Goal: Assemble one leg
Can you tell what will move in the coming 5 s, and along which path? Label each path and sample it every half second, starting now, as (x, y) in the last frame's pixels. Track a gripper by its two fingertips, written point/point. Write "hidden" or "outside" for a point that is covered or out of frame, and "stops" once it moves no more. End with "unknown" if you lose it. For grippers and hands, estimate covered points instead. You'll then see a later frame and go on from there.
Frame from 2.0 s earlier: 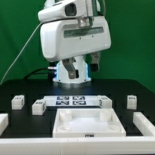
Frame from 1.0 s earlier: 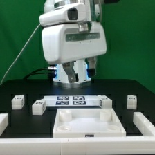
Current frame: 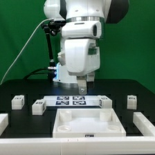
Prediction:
white square tabletop: (87, 124) (87, 124) (87, 124) (87, 124) (87, 124) (86, 125) (85, 125) (92, 126) (100, 126) (108, 127) (110, 127)
gripper: (85, 93)/(90, 89) (97, 97)/(96, 93) (93, 101)/(92, 96) (91, 115)/(90, 107) (91, 118)/(90, 111) (91, 115)/(91, 114) (91, 115)/(91, 114) (95, 115)/(94, 114) (99, 115)/(98, 114) (110, 116)/(109, 115) (111, 120)/(107, 112)

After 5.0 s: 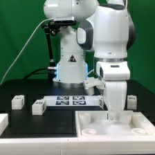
gripper: (111, 120)/(107, 112) (111, 120)/(107, 111) (112, 111)/(109, 103) (115, 97)/(113, 92) (111, 97)/(122, 93) (111, 96)/(130, 93) (123, 94)/(144, 93) (124, 94)/(145, 93) (121, 93)/(142, 94) (120, 93)/(140, 94) (123, 97)/(143, 99)

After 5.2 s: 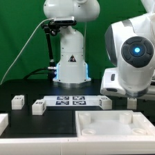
white table leg with tags: (132, 102) (131, 102) (131, 102) (131, 98) (132, 95) (134, 93) (139, 92) (146, 91) (148, 89) (144, 92) (140, 95)
gripper: (123, 98)/(143, 100) (122, 100)/(142, 102) (126, 100)/(138, 102) (127, 100)/(136, 101) (127, 88)/(136, 89) (130, 91)/(140, 92) (132, 88)/(143, 87) (141, 91)/(152, 89) (142, 86)/(153, 84) (137, 88)/(148, 87) (133, 92)/(144, 91)

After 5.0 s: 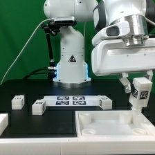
white table leg with tags: (140, 95) (139, 103) (141, 110) (142, 112) (140, 116) (139, 116) stops
gripper: (133, 92)/(144, 91) (132, 98)/(143, 97) (134, 106)/(145, 105) (135, 107)/(146, 106) (133, 112)/(144, 111) (127, 113)/(148, 111) (125, 113)/(150, 111) (129, 106)/(154, 103) (126, 112)/(151, 107) (129, 112)/(149, 107) (133, 111)/(145, 108)

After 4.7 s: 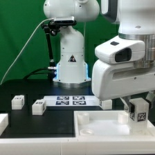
gripper: (132, 111)/(145, 108) (133, 110)/(146, 109) (134, 109)/(148, 111) (136, 108)/(146, 112) (129, 107)/(154, 114) (125, 110)/outside (124, 113)/(152, 109) (131, 112)/(145, 110) (134, 111)/(148, 112) (134, 110)/(146, 114) (134, 109)/(145, 114)

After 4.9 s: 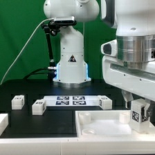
gripper: (134, 109)/(144, 114) (127, 108)/(154, 115) (125, 112)/outside (126, 114)/(154, 111) (131, 114)/(148, 111) (133, 114)/(147, 113) (131, 114)/(144, 117) (131, 112)/(142, 118) (128, 112)/(154, 119) (131, 112)/outside (127, 115)/(154, 112)

